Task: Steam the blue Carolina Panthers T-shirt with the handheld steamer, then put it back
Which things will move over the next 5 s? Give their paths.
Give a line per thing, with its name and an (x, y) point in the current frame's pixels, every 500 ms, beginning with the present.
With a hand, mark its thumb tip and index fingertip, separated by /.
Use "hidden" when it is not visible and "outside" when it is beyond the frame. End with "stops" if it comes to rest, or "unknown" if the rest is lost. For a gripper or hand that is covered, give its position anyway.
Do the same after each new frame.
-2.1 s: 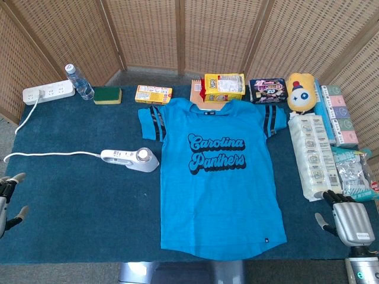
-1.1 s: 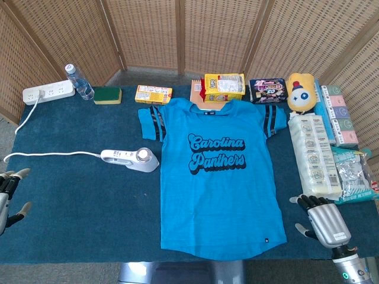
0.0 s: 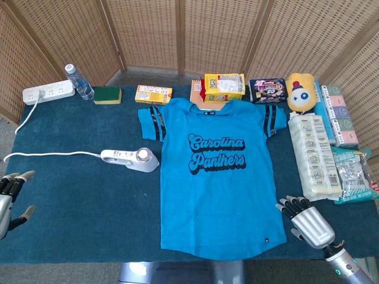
left robot hand: (33, 206)/(34, 172) (35, 208)/(36, 173) (35, 208)/(36, 174) (36, 208)/(37, 174) (35, 209)/(36, 175) (34, 208)/(36, 174) (34, 206)/(35, 173) (34, 205)/(35, 172) (35, 204)/(36, 171) (46, 199)/(52, 166) (66, 186)/(76, 149)
right robot hand: (292, 230)/(277, 205) (291, 231)/(276, 205) (291, 230)/(275, 205) (288, 230)/(271, 205) (284, 230)/(265, 206) (279, 231)/(258, 206) (270, 230)/(253, 210) (265, 229)/(250, 213) (261, 229)/(248, 215) stops

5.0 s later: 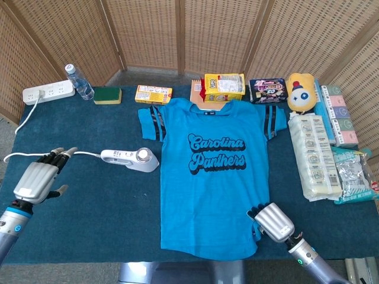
white handheld steamer: (132, 160) (132, 160) (132, 160) (132, 159) (133, 157) (134, 157) (133, 158) (131, 161) (127, 163) (131, 164) (151, 169)
left robot hand: (66, 186)/(76, 149) (89, 171)/(100, 139) (105, 165)/(117, 135) (115, 163)/(127, 135) (122, 159)/(134, 133) (126, 159)/(138, 135) (125, 159)/(135, 140) (123, 162)/(129, 148) (118, 164)/(124, 150) (122, 165)/(127, 151) (141, 169)/(148, 154)
right robot hand: (261, 228)/(248, 213) (263, 226)/(251, 211) (266, 223)/(253, 207) (268, 222)/(256, 206) (271, 222)/(259, 205) (272, 222)/(261, 205) (273, 222)/(262, 205) (275, 222)/(264, 204) (275, 222)/(264, 204) (273, 222)/(263, 205) (270, 223)/(259, 206)

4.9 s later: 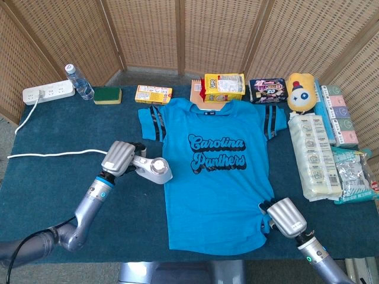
white handheld steamer: (147, 167) (169, 175) (181, 182) (193, 189) (192, 188) (184, 183) (196, 190) (198, 191) (190, 184) (186, 183) (182, 189)
left robot hand: (136, 167)/(143, 153) (160, 173)/(167, 162) (172, 180)/(181, 169) (184, 186)/(193, 176) (183, 185)/(191, 174) (174, 180)/(181, 169) (185, 188)/(195, 176) (188, 188)/(197, 177) (180, 180)/(187, 168) (175, 181)/(183, 169) (171, 189)/(180, 177)

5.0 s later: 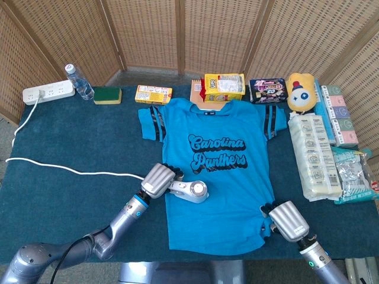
white handheld steamer: (182, 189) (182, 200) (184, 199) (185, 193) (184, 186) (183, 184) (186, 189) (190, 195) (192, 195) (188, 187) (187, 185)
left robot hand: (171, 189)/(180, 177) (171, 199)/(180, 189) (172, 195)/(182, 185) (174, 185)/(182, 172) (174, 177)/(182, 163) (173, 176)/(180, 162) (175, 182)/(184, 169) (180, 190)/(189, 178) (181, 192)/(192, 180) (178, 185)/(187, 173) (176, 183)/(185, 171)

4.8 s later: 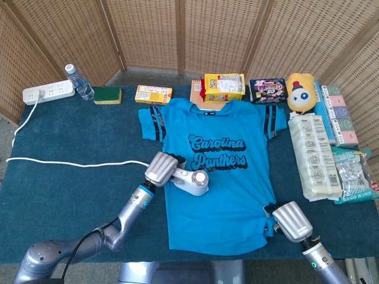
white handheld steamer: (185, 179) (189, 192) (191, 199) (189, 195) (185, 185) (184, 180) (196, 192) (198, 195) (181, 184) (156, 172) (132, 160)
left robot hand: (174, 178)/(183, 165) (179, 191)/(188, 179) (181, 197)/(190, 186) (178, 192)/(188, 181) (175, 182)/(183, 170) (174, 178)/(182, 166) (186, 189)/(196, 177) (188, 192)/(197, 180) (170, 181)/(178, 168) (144, 170)/(151, 155) (121, 160)/(127, 145)

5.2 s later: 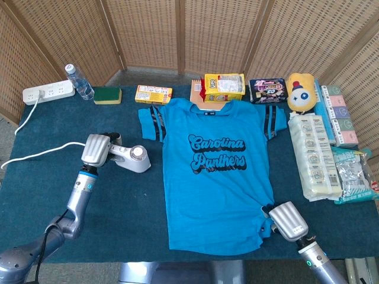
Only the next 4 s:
left robot hand: (114, 156)/(119, 141) (117, 157)/(123, 142) (118, 159)/(127, 133) (116, 161)/(125, 126) (114, 162)/(117, 127) (107, 166)/(106, 133) (87, 178)/(83, 143) (63, 197)/(56, 160) (36, 229)/(33, 200)
right robot hand: (272, 227)/(262, 208) (273, 226)/(262, 207) (274, 225)/(263, 207) (275, 225)/(264, 207) (275, 226)/(264, 207) (277, 227)/(266, 206) (278, 227)/(266, 198) (287, 221)/(280, 193) (303, 214)/(302, 203)

